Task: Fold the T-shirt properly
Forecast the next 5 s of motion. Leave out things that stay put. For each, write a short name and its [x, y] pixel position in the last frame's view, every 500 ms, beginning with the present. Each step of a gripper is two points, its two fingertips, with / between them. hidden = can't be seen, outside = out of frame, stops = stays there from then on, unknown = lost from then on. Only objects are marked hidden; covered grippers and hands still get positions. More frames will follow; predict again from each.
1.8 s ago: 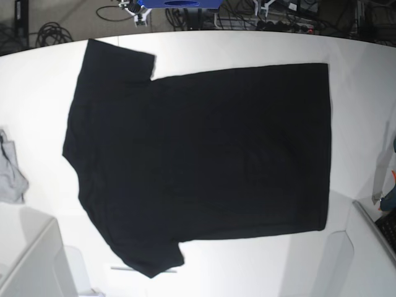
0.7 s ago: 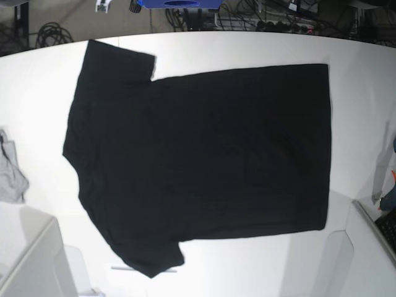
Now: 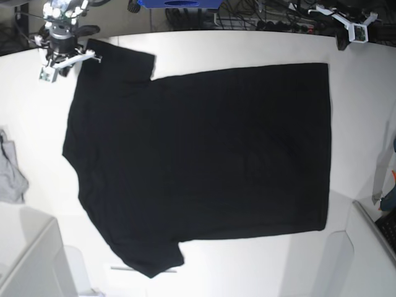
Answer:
black T-shirt: [196, 156] [196, 156] [196, 156] [196, 156] [196, 156] [195, 148] [198, 140] [203, 133] [204, 144] [203, 158] [203, 165]
robot's left gripper: [342, 54]/[342, 54] [349, 63]/[334, 66] [352, 65]/[336, 70] [338, 66]/[323, 72] [329, 75]/[315, 83] [317, 76]/[317, 76] [341, 72]/[341, 73] [333, 80]/[332, 80] [333, 94]/[333, 95] [331, 115]/[331, 116] [336, 135]/[335, 135]
robot's right gripper: [66, 80]/[66, 80] [69, 88]/[54, 82] [79, 82]/[65, 76] [88, 82]/[81, 80] [86, 80]/[86, 80] [84, 72]/[84, 72] [82, 61]/[81, 61] [89, 77]/[89, 77] [78, 125]/[78, 124] [98, 152]/[97, 152] [87, 166]/[87, 166]

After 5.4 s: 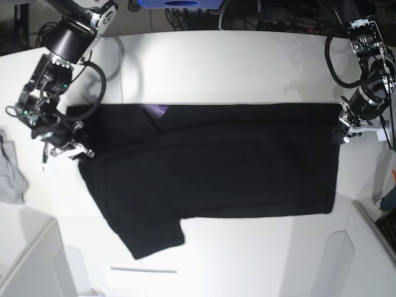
black T-shirt: [203, 167] [204, 166] [204, 166] [204, 166] [204, 166] [204, 166] [204, 166] [204, 164] [205, 154] [208, 138] [209, 121]
robot's left gripper: [337, 143]/[337, 143] [336, 143]/[336, 143] [336, 142]/[336, 142] [361, 135]/[351, 154] [344, 103]/[330, 119] [341, 105]/[332, 117] [338, 105]/[333, 113] [333, 110]/[333, 110] [345, 111]/[344, 111] [349, 103]/[348, 103] [345, 70]/[345, 71]
robot's right gripper: [88, 164]/[87, 163] [101, 168]/[100, 167] [103, 170]/[96, 164] [73, 150]/[64, 142] [74, 107]/[67, 97] [73, 116]/[69, 104] [85, 127]/[80, 116] [82, 121]/[81, 120] [78, 122]/[77, 121] [79, 112]/[78, 111] [84, 71]/[83, 70]

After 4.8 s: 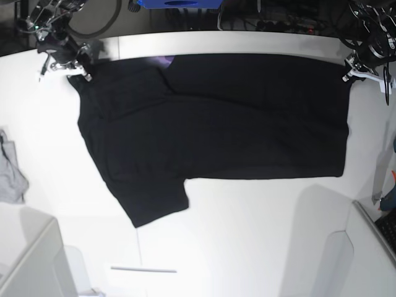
black T-shirt: [209, 125] [209, 115] [209, 113] [209, 110] stops
robot's left gripper: [346, 81]/[345, 82] [345, 65]/[344, 65] [345, 58]/[344, 59] [345, 59]/[344, 59] [375, 59]/[361, 70] [395, 73]/[378, 87] [383, 82]/[364, 94] [383, 84]/[365, 97] [383, 86]/[365, 99] [381, 139]/[360, 151] [357, 155]/[335, 165]
robot's right gripper: [84, 83]/[83, 82] [84, 65]/[83, 64] [83, 66]/[82, 65] [83, 61]/[83, 61] [83, 63]/[75, 54] [60, 128]/[52, 120] [108, 196]/[96, 189] [112, 190]/[100, 184] [117, 185]/[111, 183] [114, 183]/[114, 183] [114, 183]/[114, 183]

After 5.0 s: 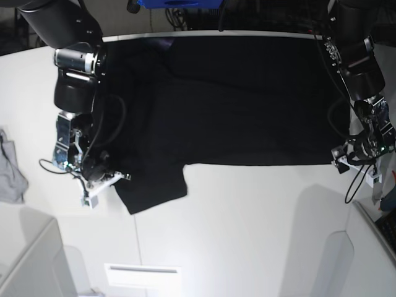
black T-shirt: [209, 109] [209, 109] [207, 110] [206, 111] [205, 103] [205, 93] [207, 88] [208, 82] [209, 79] stops
robot's left gripper: [357, 155]/[335, 165] [344, 161]/[335, 165] [334, 160]/[334, 160] [344, 165]/[343, 165] [345, 162]/[345, 163] [352, 131]/[352, 131] [358, 123]/[357, 123] [355, 118]/[354, 118] [353, 105]/[352, 105] [346, 88]/[345, 88] [345, 87]/[344, 87]
robot's right gripper: [114, 183]/[114, 183] [115, 183]/[114, 183] [105, 186]/[104, 186] [99, 188]/[98, 188] [95, 176]/[94, 176] [93, 153]/[92, 153] [81, 132]/[81, 132] [75, 111]/[74, 111] [76, 93]/[76, 93] [77, 89]/[77, 89] [78, 86]/[77, 86]

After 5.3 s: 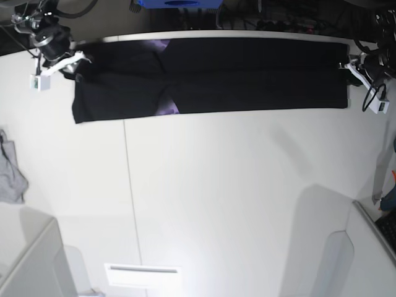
black T-shirt: [209, 77] [209, 77] [207, 88] [205, 106] [205, 113] [205, 113] [205, 113] [230, 113] [226, 113] [213, 114] [212, 114]
robot's left gripper: [349, 83]/[338, 82] [352, 90]/[351, 90] [329, 75]/[329, 75] [324, 107]/[324, 107] [367, 128]/[367, 128] [353, 112]/[332, 122] [338, 115]/[324, 123] [358, 113]/[357, 114] [324, 115]/[322, 115] [276, 131]/[273, 131] [269, 127]/[266, 127]
robot's right gripper: [84, 86]/[73, 82] [79, 98]/[79, 98] [91, 89]/[91, 89] [84, 126]/[84, 126] [74, 140]/[74, 140] [75, 138]/[75, 138] [76, 137]/[75, 137] stops

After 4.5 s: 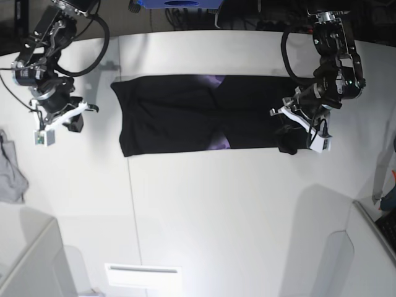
black T-shirt: [213, 114] [212, 114] [212, 114] [212, 114] [213, 114] [213, 114] [214, 114] [215, 114] [209, 118] [197, 125] [197, 128]
robot's left gripper: [276, 131]/[273, 131] [269, 127]/[266, 127] [266, 124]/[264, 124] [266, 126]/[264, 126] [244, 125]/[229, 124] [295, 127]/[286, 129] [361, 103]/[361, 103] [336, 112]/[336, 112] [309, 115]/[309, 115] [257, 118]/[256, 118] [244, 122]/[243, 122]
robot's right gripper: [76, 134]/[76, 134] [76, 135]/[76, 135] [76, 135]/[76, 135] [76, 136]/[75, 136] [76, 136]/[75, 136] [82, 130]/[82, 130] [121, 132]/[107, 129] [147, 120]/[133, 118] [144, 117]/[142, 117] [112, 144]/[110, 143] [191, 138]/[189, 137]

